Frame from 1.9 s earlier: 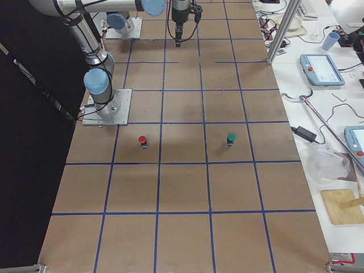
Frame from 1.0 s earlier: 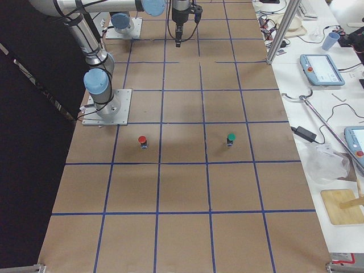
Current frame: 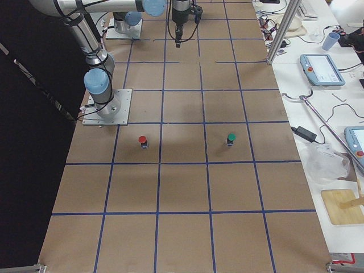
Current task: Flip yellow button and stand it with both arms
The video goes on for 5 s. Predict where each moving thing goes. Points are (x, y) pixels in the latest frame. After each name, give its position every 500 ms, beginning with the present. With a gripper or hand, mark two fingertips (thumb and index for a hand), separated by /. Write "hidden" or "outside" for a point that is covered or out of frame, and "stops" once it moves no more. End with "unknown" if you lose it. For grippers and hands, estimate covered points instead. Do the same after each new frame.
robot's left gripper: outside (181, 1)/(181, 6) (180, 4)/(180, 9) (180, 5)/(180, 9) (184, 3)/(184, 5) outside outside outside outside outside outside
robot's right gripper: (179, 36)/(178, 47) (177, 37)/(176, 48) (175, 38)/(174, 49) (175, 38)/(173, 49) (175, 38)/(173, 50) (175, 39)/(174, 50) (176, 38)/(172, 49) (184, 28)/(173, 39) (192, 14)/(177, 22) (198, 6)/(181, 11) outside

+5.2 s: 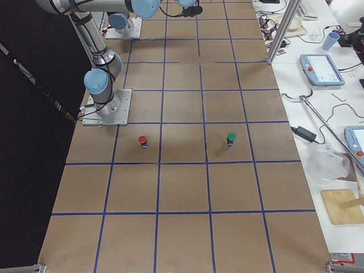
yellow push button: hidden hidden hidden hidden hidden hidden hidden (193, 24) (185, 49) (181, 72) (182, 90)
robot's right gripper: outside outside outside outside outside outside outside (197, 17)/(190, 20) (186, 48)/(181, 54) (181, 76)/(177, 80) (180, 97)/(177, 102)

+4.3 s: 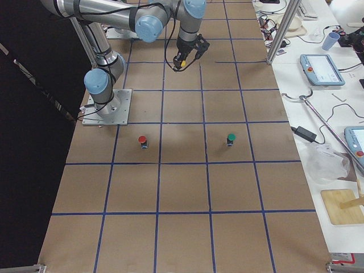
yellow push button: (181, 64) (181, 81) (182, 99) (183, 112) (186, 120) (186, 129) (185, 137) stops
robot's right gripper: (182, 63)/(178, 68) (181, 89)/(178, 94) (180, 102)/(178, 108) (186, 108)/(185, 114) (186, 120)/(187, 126) (187, 129)/(188, 135) (185, 133)/(186, 139) (184, 133)/(185, 139) (184, 133)/(185, 140) (183, 134)/(184, 141) (183, 130)/(184, 143)

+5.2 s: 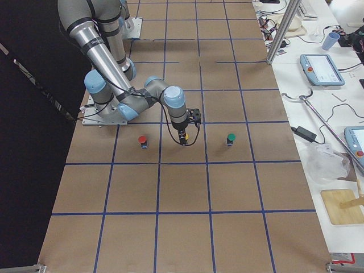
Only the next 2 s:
human hand: outside outside outside (332, 18)/(328, 17) (325, 13)/(322, 9)
robot's right gripper: (182, 129)/(183, 143) (182, 110)/(182, 125) (182, 72)/(180, 85) (185, 46)/(183, 58) (190, 34)/(189, 45)

